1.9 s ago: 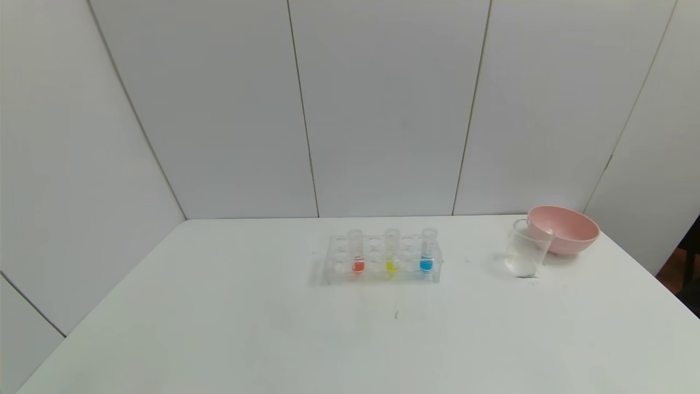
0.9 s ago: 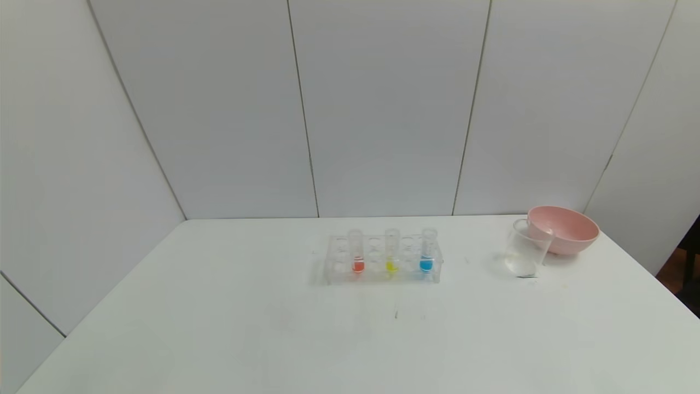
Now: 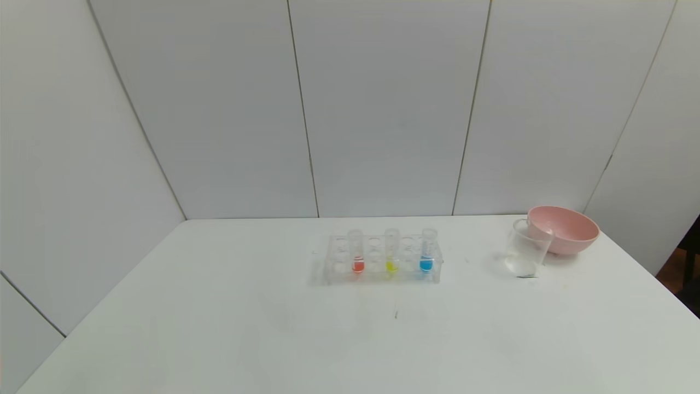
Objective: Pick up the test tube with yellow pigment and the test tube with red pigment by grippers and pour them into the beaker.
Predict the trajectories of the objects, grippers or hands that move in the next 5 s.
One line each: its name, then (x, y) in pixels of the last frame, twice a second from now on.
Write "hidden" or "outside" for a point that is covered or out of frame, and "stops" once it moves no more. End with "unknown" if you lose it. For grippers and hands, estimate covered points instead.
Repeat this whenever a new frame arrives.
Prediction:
robot's right gripper: outside outside (629, 326) (552, 333) (461, 313) (387, 302) (346, 277) (352, 258) (357, 247) stops

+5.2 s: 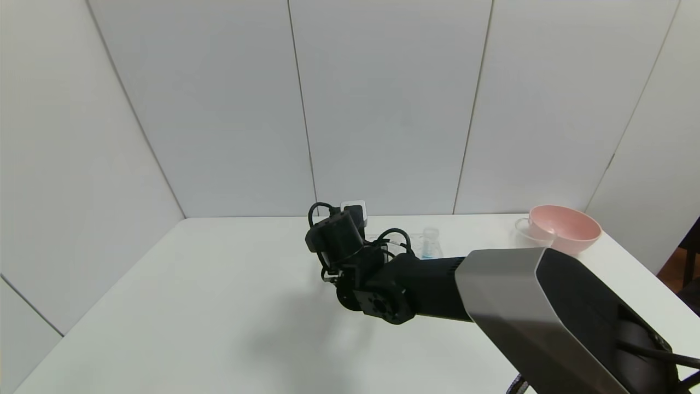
test tube with red pigment: hidden hidden hidden hidden hidden (425, 283) (533, 258) (576, 230) (582, 217) (586, 211) (580, 212)
robot's right gripper: (358, 246) (358, 246) (359, 229) (355, 218) (357, 249) (436, 276) (548, 251) (584, 226) (585, 213) (586, 207) (569, 208)

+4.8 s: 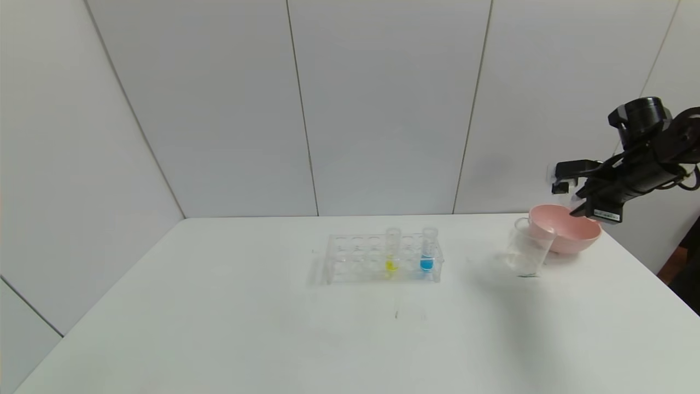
test tube with red pigment: (584, 208) (574, 217) (574, 220) (577, 219) (581, 217) (582, 215) (582, 211) (581, 208) stops
robot's right gripper: (577, 205) (570, 213) (569, 217) (573, 218) (577, 214) (575, 212) (576, 209) (574, 207) stops

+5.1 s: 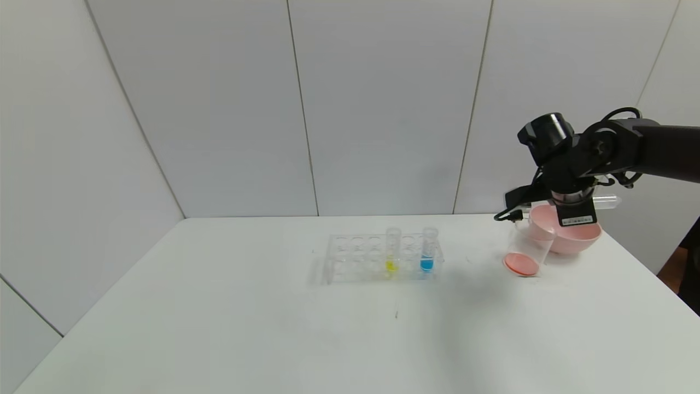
test tube with red pigment: (580, 204) (572, 200) (570, 186) (577, 157) (576, 180) (572, 202) (572, 217) (572, 229) stops
robot's right gripper: (573, 202) (566, 198) (568, 181) (582, 146) (587, 173) (579, 195) (573, 204) (575, 197) (583, 195) (593, 199) (571, 236)

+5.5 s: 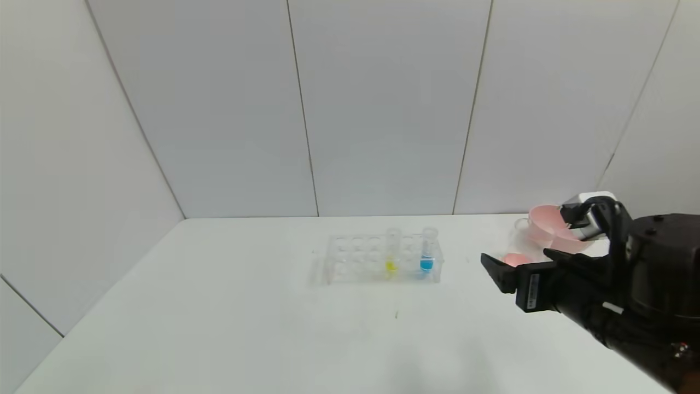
robot's right gripper: (525, 259) (449, 268) (400, 275) (384, 268) (392, 252) (390, 248) (390, 243) (390, 245) (391, 245) (394, 243) (392, 229)

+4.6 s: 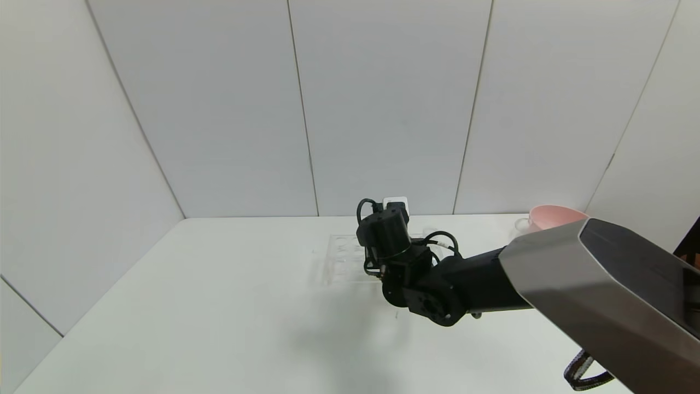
test tube with yellow pigment: hidden hidden hidden (511, 269) (577, 268) (617, 246) (610, 232) (586, 225) (581, 224) (582, 222) (585, 216)
robot's right gripper: (392, 241) (392, 227) (400, 239) (477, 265) (581, 264) (627, 236) (616, 231) (589, 221) (578, 221) (580, 218) (580, 214)

